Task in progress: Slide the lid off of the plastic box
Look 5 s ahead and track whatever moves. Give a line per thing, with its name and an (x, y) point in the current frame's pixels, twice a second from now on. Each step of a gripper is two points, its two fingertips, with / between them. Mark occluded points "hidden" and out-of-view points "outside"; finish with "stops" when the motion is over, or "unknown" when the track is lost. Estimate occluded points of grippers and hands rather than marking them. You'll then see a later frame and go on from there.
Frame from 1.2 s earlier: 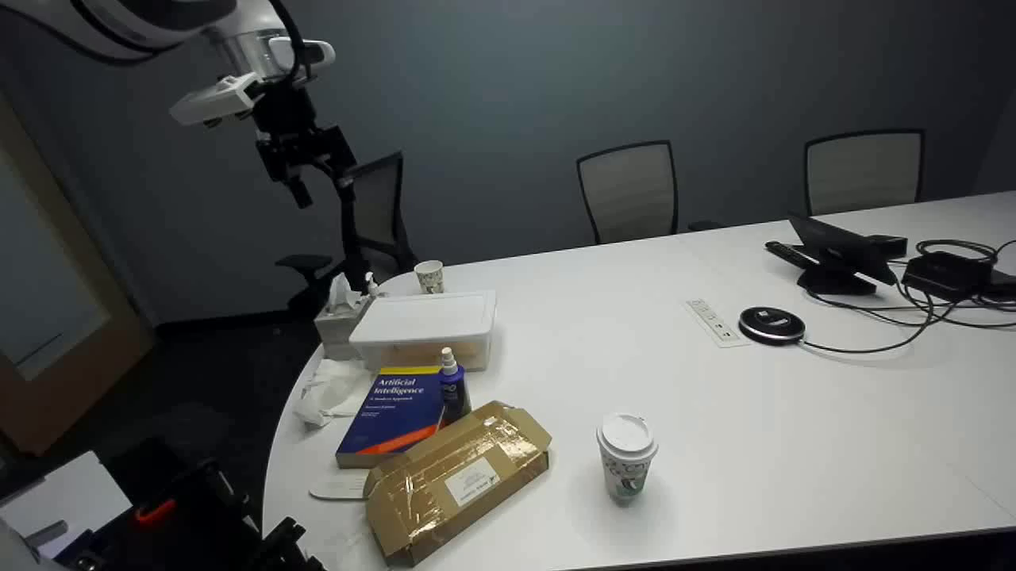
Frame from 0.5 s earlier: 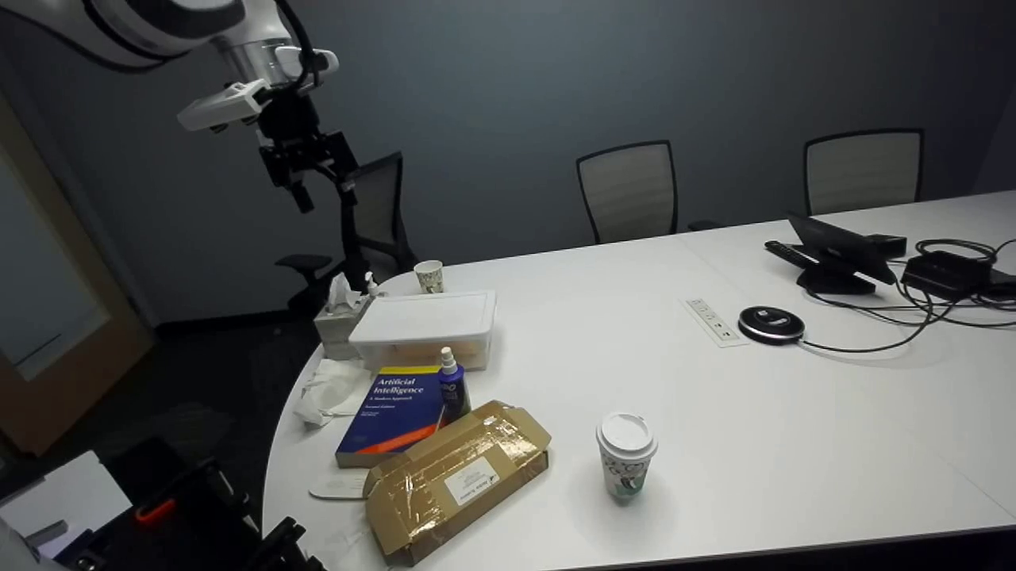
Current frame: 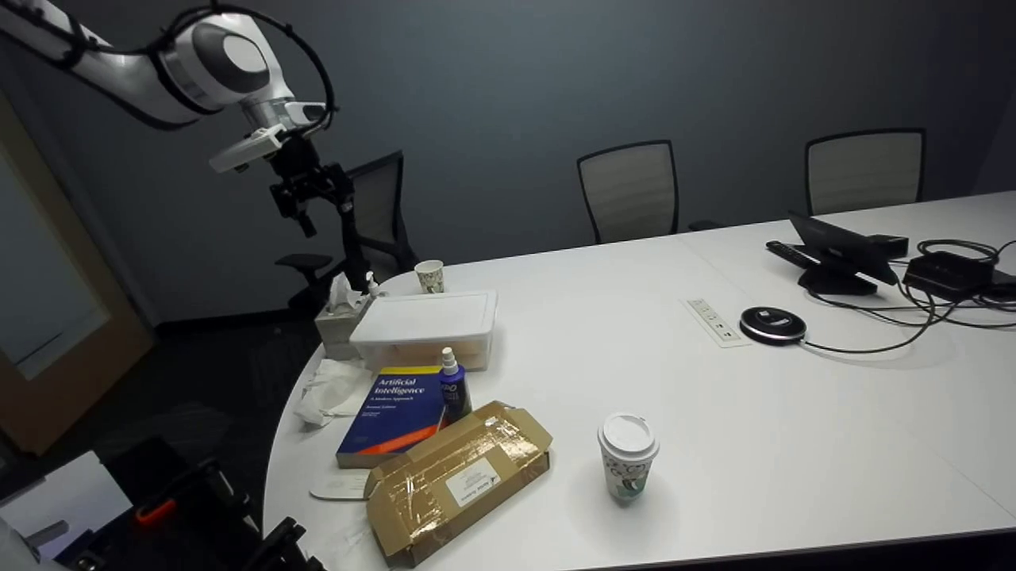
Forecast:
gripper: (351, 224)/(315, 234) (357, 254)/(324, 265) (365, 284)/(333, 295) (373, 314)/(341, 325) (379, 323)/(348, 334) (387, 326)/(357, 338) (387, 322)/(358, 335) (388, 318)/(359, 331) (391, 318)/(363, 331) (392, 315)/(363, 329) (393, 310)/(365, 323)

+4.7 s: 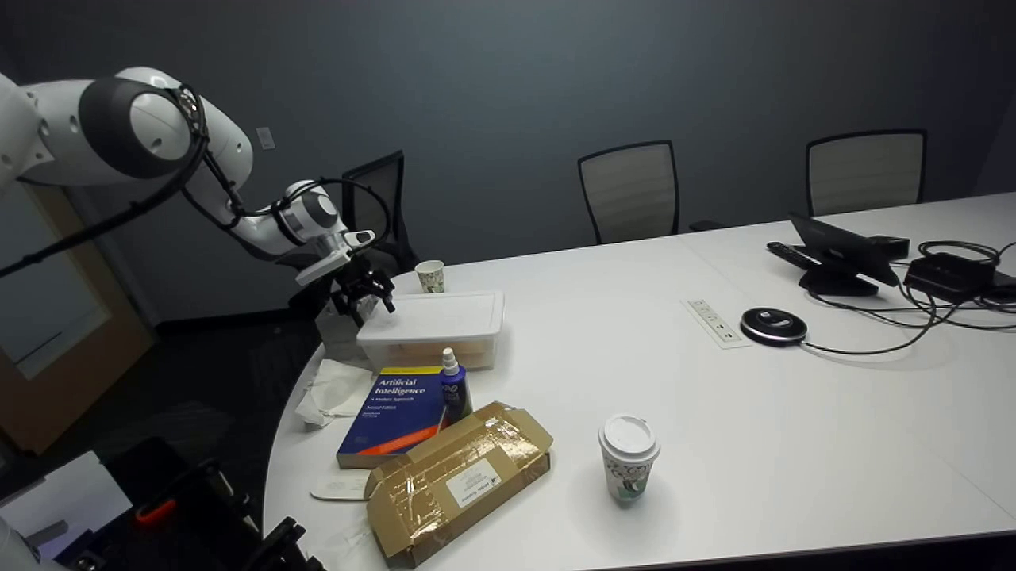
white plastic lid: (435, 316) (436, 316) (440, 315) (445, 314) (451, 314) (460, 314) (470, 313) (479, 311) stops
gripper: (392, 311)/(364, 325) (393, 310)/(365, 324) (394, 312)/(366, 325) (400, 312)/(372, 326) (405, 313)/(377, 326) (414, 313)/(386, 327) (424, 313)/(396, 326) (435, 310)/(407, 324) (437, 308)/(409, 322) (436, 303)/(408, 315) (426, 279)/(396, 284)

